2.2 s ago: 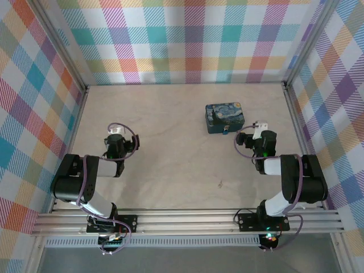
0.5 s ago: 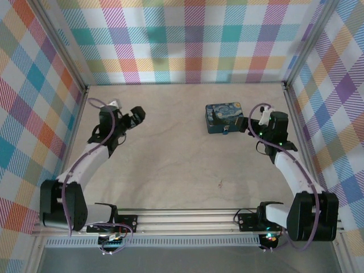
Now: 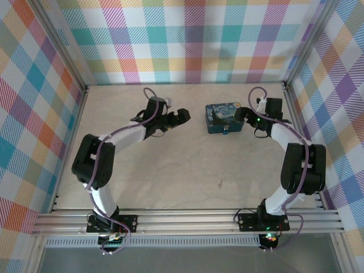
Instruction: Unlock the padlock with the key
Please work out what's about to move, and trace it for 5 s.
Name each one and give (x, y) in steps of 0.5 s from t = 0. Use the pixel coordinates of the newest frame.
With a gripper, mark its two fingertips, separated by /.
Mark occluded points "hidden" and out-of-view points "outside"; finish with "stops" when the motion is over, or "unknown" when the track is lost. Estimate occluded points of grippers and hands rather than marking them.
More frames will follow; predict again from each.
blue Starry Night tin box: (225, 118) (225, 118) (217, 121) (206, 126) (193, 133) stops
small blue padlock: (225, 131) (225, 131) (216, 135) (203, 140) (188, 147) stops
robot's left gripper: (175, 123)/(189, 117) (197, 123)/(210, 117) (202, 120)/(214, 114) (187, 129)/(200, 124) (173, 130)/(188, 125) (160, 121)/(176, 116) (156, 129)/(173, 124) (156, 129)/(173, 125) (156, 129)/(173, 125) (156, 129)/(173, 125) (161, 139)/(174, 130)
robot's right gripper: (236, 114)/(251, 120) (231, 113)/(245, 118) (223, 116)/(236, 121) (208, 129)/(221, 131) (195, 141)/(208, 142) (209, 144)/(223, 146) (217, 177)/(229, 179) (216, 186)/(225, 187) (219, 187)/(224, 187) (221, 185)/(221, 185) (212, 168)/(212, 167)

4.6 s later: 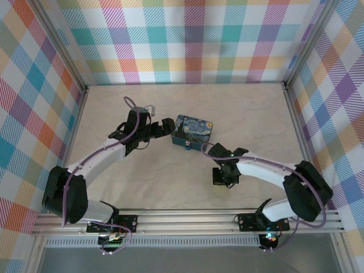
robot's left gripper: (156, 130)/(173, 125) (163, 141)/(175, 130) (173, 141)/(174, 126) (181, 141)/(179, 125) (182, 140)/(180, 129) (181, 138)/(180, 131) (181, 137)/(181, 132) (182, 137)/(181, 130) (182, 134)/(182, 134) stops
robot's right gripper: (220, 183)/(220, 183) (210, 163)/(210, 163) (194, 144)/(195, 143) (181, 140)/(181, 140) (178, 141)/(178, 141) (179, 139)/(179, 139) (180, 140)/(180, 140) stops

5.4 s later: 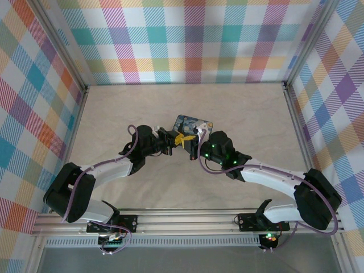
small metal key: (181, 138) (180, 139) (176, 136) (173, 132) (171, 131) (171, 131) (173, 132) (179, 133) (194, 134) (193, 132) (192, 129)
robot's left gripper: (182, 135)/(182, 135) (181, 135)/(181, 135) (173, 128)/(173, 128) (170, 121)/(170, 121) (170, 122)/(170, 121) (170, 122)/(170, 122) (170, 122)/(170, 122) (161, 126)/(168, 122) (164, 138)/(176, 135) (170, 146)/(181, 143) (176, 151)/(187, 151)
robot's right gripper: (183, 140)/(183, 140) (181, 142)/(185, 140) (186, 138)/(192, 136) (174, 132)/(176, 132) (171, 132)/(173, 133) (171, 133)/(173, 133) (173, 133)/(173, 133) (182, 138)/(183, 138) (197, 140)/(197, 140) (194, 130)/(194, 130) (194, 131)/(194, 131)

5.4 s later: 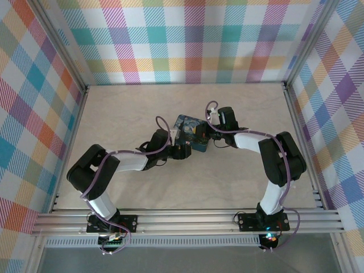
small metal key: (192, 127) (192, 127) (192, 127) (192, 127) (192, 127) (192, 127) (192, 127) (196, 129) (201, 131) (202, 139) (201, 147)
robot's left gripper: (180, 149)/(191, 150) (181, 148)/(191, 150) (184, 146)/(192, 149) (185, 147)/(192, 149) (185, 146)/(192, 148) (188, 147)/(193, 149) (189, 147)/(194, 148) (189, 147)/(193, 147) (190, 147)/(194, 147) (195, 147)/(198, 146) (195, 149)/(198, 147)
robot's right gripper: (194, 131)/(194, 131) (194, 131)/(194, 131) (194, 131)/(194, 131) (194, 131)/(194, 131) (194, 131)/(194, 131) (194, 131)/(194, 131) (194, 131)/(194, 131) (194, 131)/(194, 131) (202, 131)/(203, 131) (210, 150)/(210, 150) (206, 158)/(207, 158)

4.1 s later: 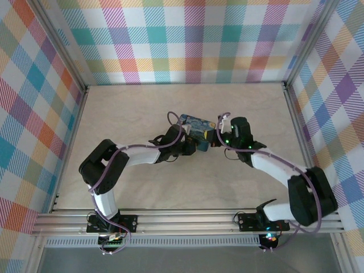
small metal key: (202, 132) (202, 140) (201, 149) (201, 154) (201, 153) (200, 153) (199, 152) (198, 151) stops
robot's right gripper: (205, 134)/(206, 134) (210, 154)/(210, 154) (205, 158)/(205, 158) (203, 156)/(203, 156) (204, 156)/(204, 156) (203, 155)/(203, 155) (203, 154)/(203, 154) stops

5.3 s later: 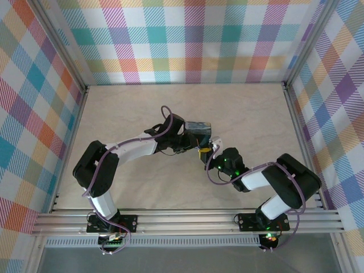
blue Starry Night tin box: (193, 135) (190, 134) (189, 133) (189, 133) (189, 132) (188, 132) (188, 133) (187, 134) (186, 134) stops
small metal key: (197, 148) (196, 146) (195, 145) (195, 145) (195, 144) (195, 147) (195, 151) (194, 153) (192, 154) (190, 155) (188, 155)
robot's left gripper: (194, 147)/(197, 146) (192, 145)/(195, 143) (192, 144)/(194, 142) (192, 144)/(194, 142) (192, 142)/(195, 141) (193, 141)/(195, 140) (192, 148)/(195, 146) (192, 153)/(196, 151) (183, 149)/(192, 143) (177, 155)/(181, 149) (181, 153)/(183, 147)
robot's right gripper: (200, 150)/(200, 150) (198, 148)/(198, 148) (197, 147)/(197, 147) (196, 146)/(197, 146) (195, 143)/(196, 143) (196, 142)/(196, 142) (196, 150)/(196, 149) (196, 154)/(197, 154) (193, 154)/(193, 154) (191, 155)/(191, 155) (189, 156)/(190, 156)

